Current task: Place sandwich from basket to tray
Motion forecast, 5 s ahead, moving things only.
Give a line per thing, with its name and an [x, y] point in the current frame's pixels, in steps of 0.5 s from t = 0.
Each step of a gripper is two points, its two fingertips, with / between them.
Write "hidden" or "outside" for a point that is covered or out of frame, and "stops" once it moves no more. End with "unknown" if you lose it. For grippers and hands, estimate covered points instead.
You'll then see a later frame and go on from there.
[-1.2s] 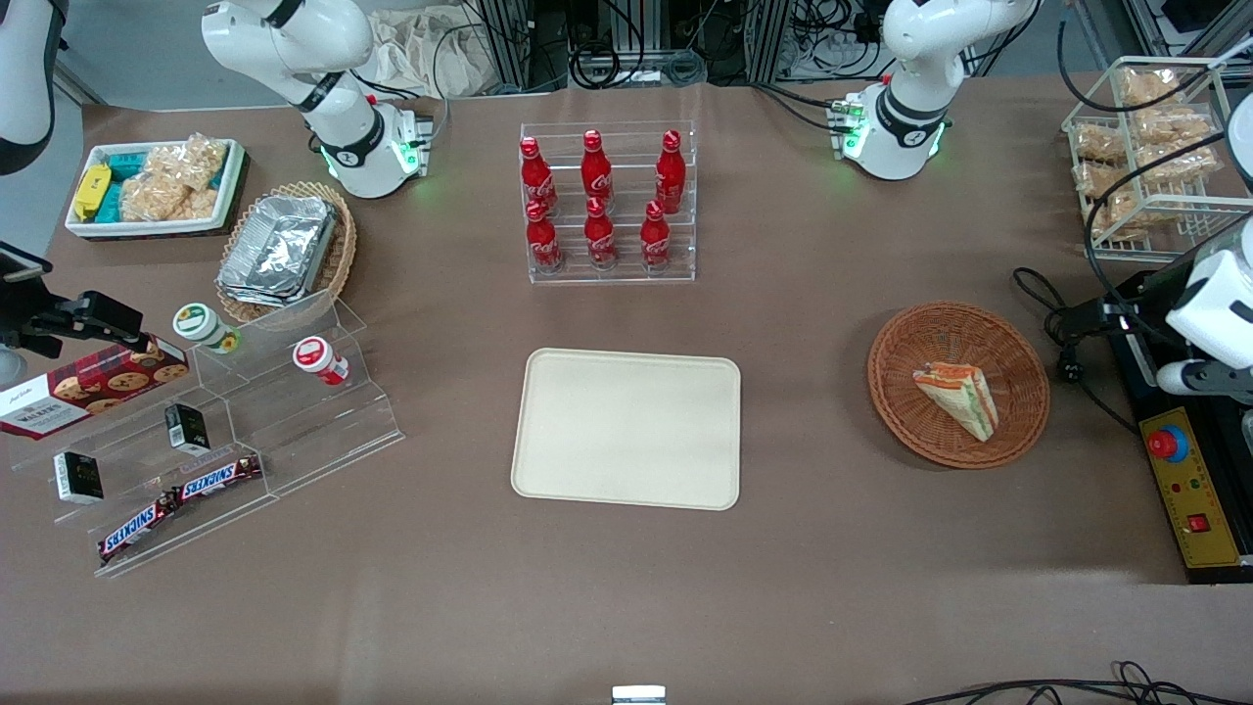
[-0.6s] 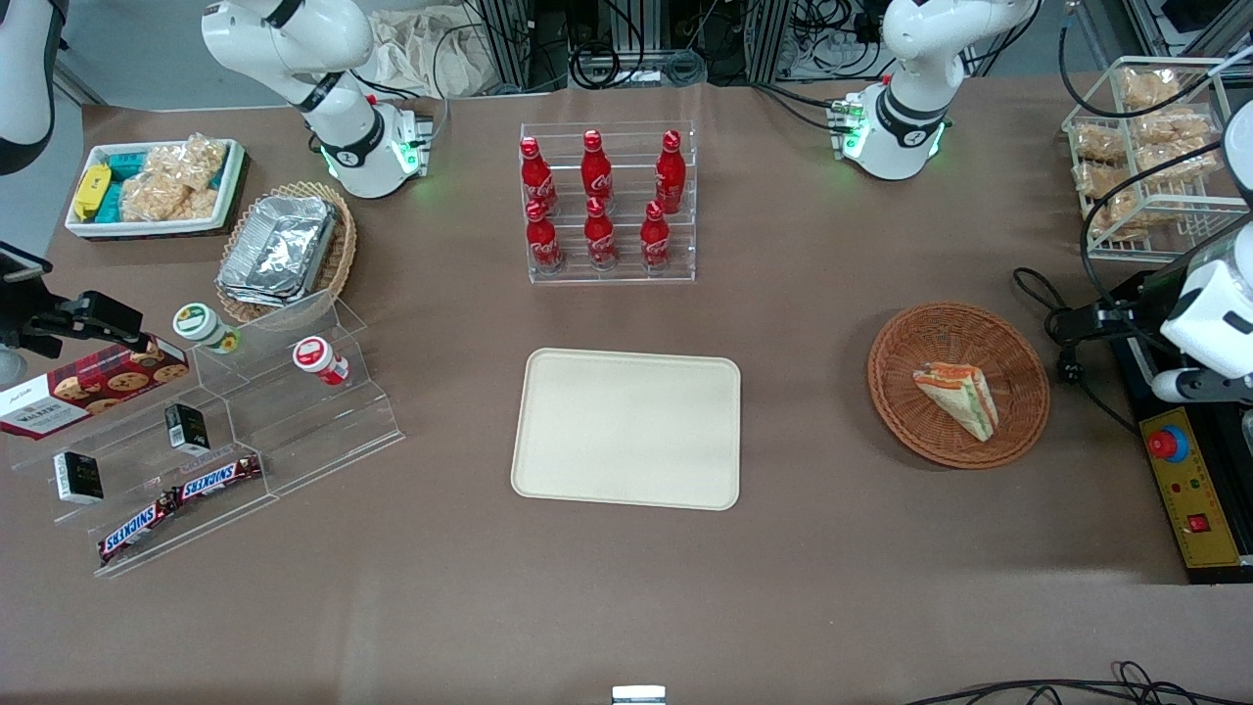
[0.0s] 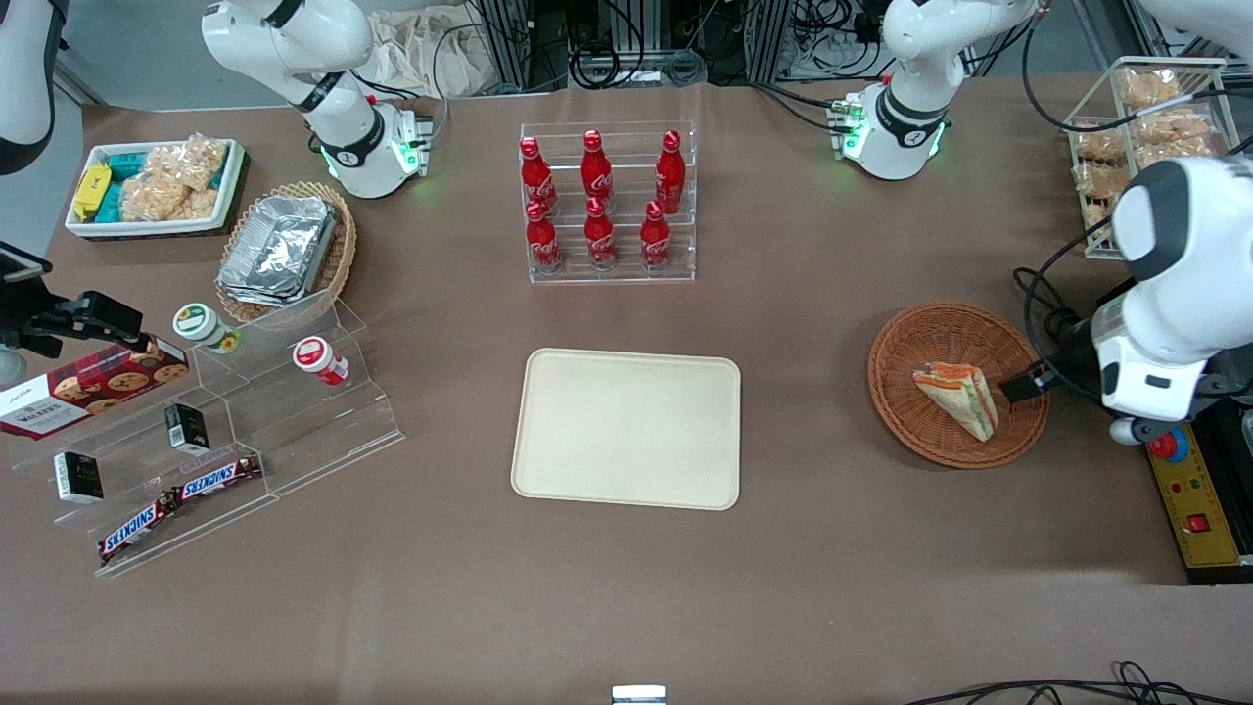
wrapped triangular sandwich: [959, 398] [959, 398] [959, 398] [959, 398] [959, 398] [959, 398] [961, 392] [993, 382] [936, 374] [813, 367] hidden
gripper: [1010, 400]/[1061, 369] [975, 408]/[1009, 370] [976, 406]/[1006, 368] [968, 407]/[998, 370] [962, 406]/[990, 370] [960, 407]/[987, 371] [967, 400]/[978, 385] [985, 392]/[991, 385] [1015, 381]/[1026, 372] [836, 357]/[846, 354] [703, 390]/[711, 388]

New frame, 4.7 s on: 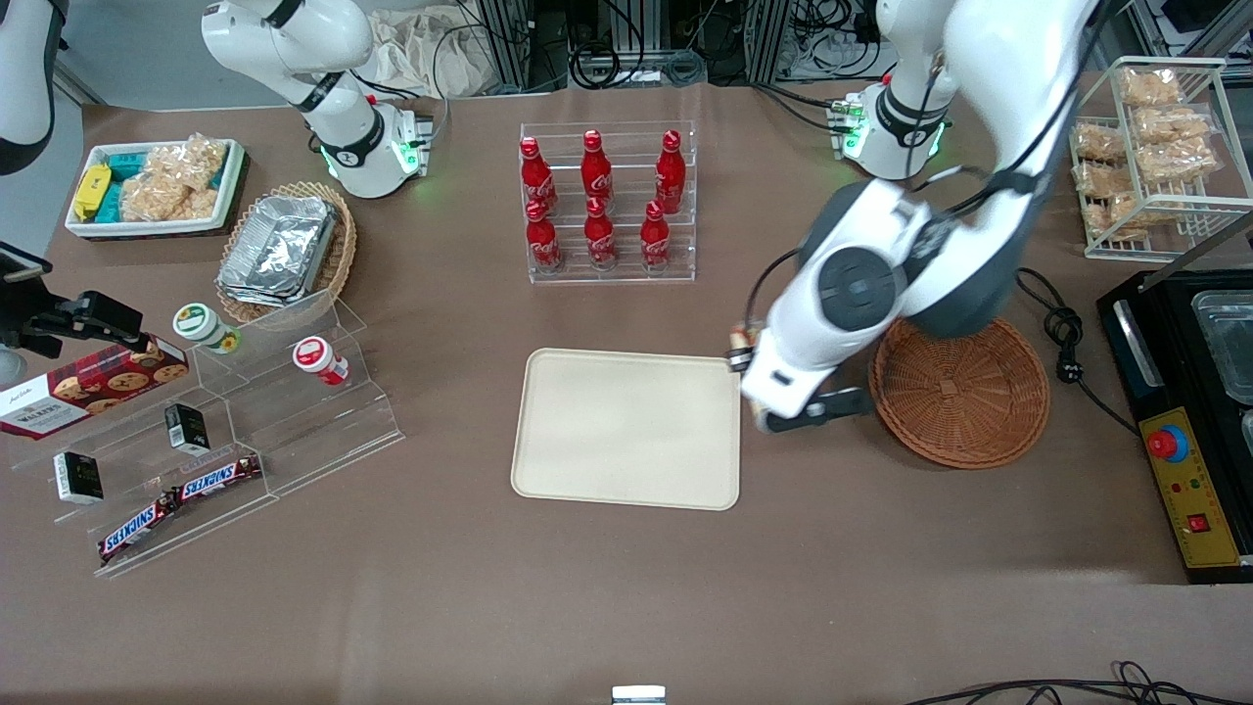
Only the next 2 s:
wrapped triangular sandwich: [760, 364] hidden hidden hidden [695, 431]
gripper: [762, 370]/[772, 368] [704, 402]/[713, 400] [691, 422]/[700, 421] [675, 431]/[719, 429] [745, 421]/[808, 411]

